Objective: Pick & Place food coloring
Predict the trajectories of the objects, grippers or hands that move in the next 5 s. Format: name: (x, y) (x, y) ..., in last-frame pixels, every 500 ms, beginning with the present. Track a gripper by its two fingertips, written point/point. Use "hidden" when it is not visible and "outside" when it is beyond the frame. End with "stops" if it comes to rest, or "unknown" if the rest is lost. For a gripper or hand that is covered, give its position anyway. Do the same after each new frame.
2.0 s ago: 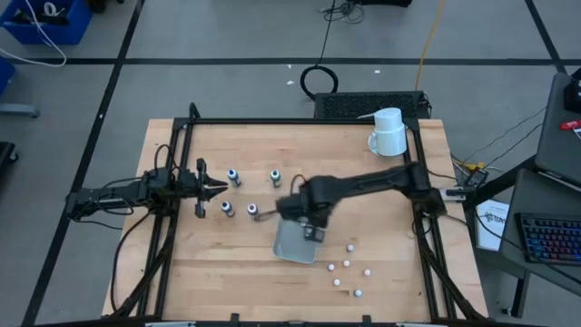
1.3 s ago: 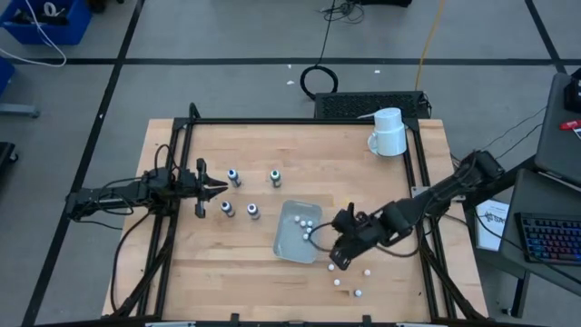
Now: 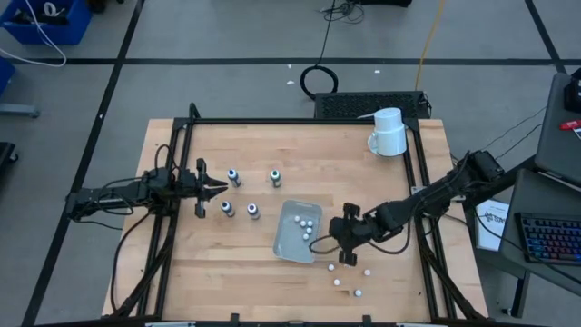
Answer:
robot's right gripper: (332, 237)/(332, 236) (346, 243)/(349, 234) (353, 249)/(357, 239) (348, 250)/(352, 240) (346, 251)/(348, 241) (347, 252)/(350, 242) (347, 251)/(350, 241) (347, 251)/(350, 242) (348, 250)/(350, 243) (347, 248)/(347, 246) (338, 245)/(339, 243)

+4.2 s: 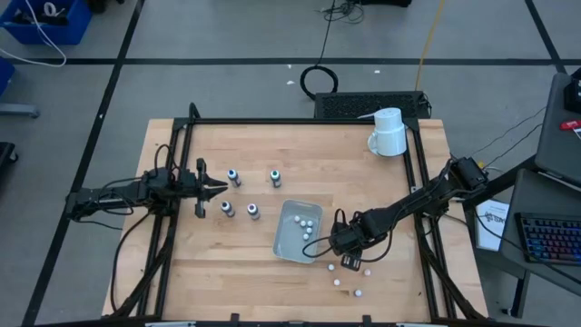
robot's right gripper: (348, 249)/(350, 244) (344, 249)/(345, 246) (331, 239)/(331, 236) (308, 220)/(308, 217) (293, 219)/(293, 216) (293, 229)/(293, 226) (288, 233)/(288, 230) (289, 234)/(289, 231) (288, 239)/(287, 233) (287, 239)/(286, 231) (294, 235)/(294, 227)

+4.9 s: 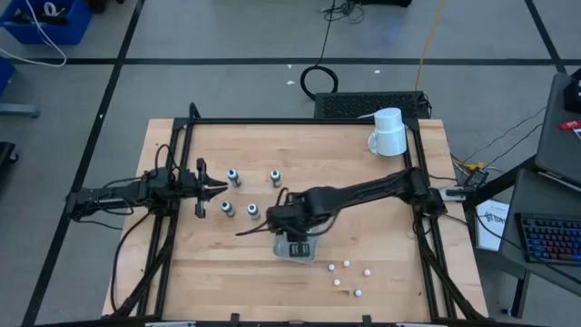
robot's right gripper: (290, 235)/(290, 227) (302, 232)/(303, 223) (341, 240)/(342, 233) (371, 247)/(375, 241) (369, 264)/(371, 259) (360, 269)/(362, 266) (357, 255)/(358, 253) (351, 264)/(351, 264) (346, 256)/(346, 255) (358, 247)/(358, 247) (366, 254)/(366, 254)

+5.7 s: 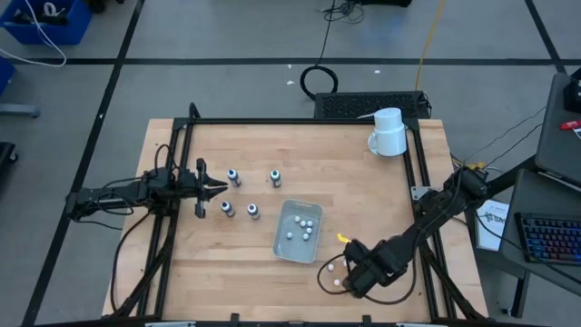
robot's right gripper: (360, 276)/(366, 269) (366, 277)/(373, 270) (365, 276)/(372, 271) (363, 275)/(371, 269) (364, 276)/(372, 270) (365, 276)/(372, 270) (366, 275)/(369, 272) (366, 272)/(368, 270) (349, 253)/(351, 251) (319, 226)/(320, 223) (296, 229)/(296, 226)

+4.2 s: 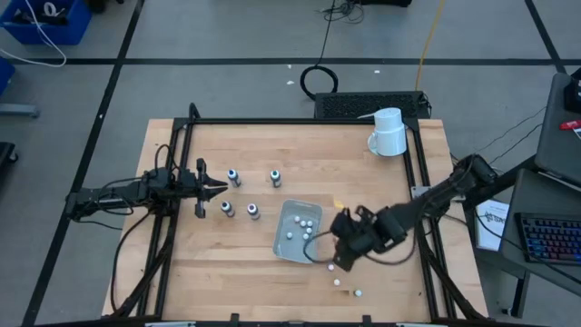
robot's right gripper: (337, 241)/(339, 238) (311, 223)/(311, 220) (295, 233)/(295, 230) (299, 248)/(299, 245) (305, 252)/(306, 249) (306, 252)/(307, 249) (307, 254)/(308, 251) (306, 256)/(308, 250) (306, 256)/(307, 250) (320, 254)/(323, 248) (342, 263)/(346, 258)

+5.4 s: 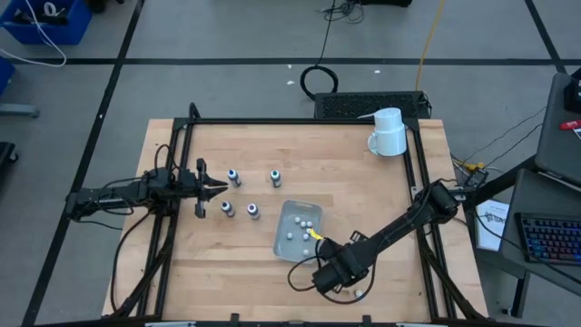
robot's right gripper: (343, 262)/(346, 256) (345, 266)/(349, 260) (345, 266)/(349, 261) (346, 267)/(350, 262) (347, 266)/(348, 263) (344, 268)/(348, 261) (343, 267)/(347, 261) (343, 267)/(345, 263) (344, 257)/(345, 254) (317, 230)/(318, 227) (299, 209)/(300, 206)

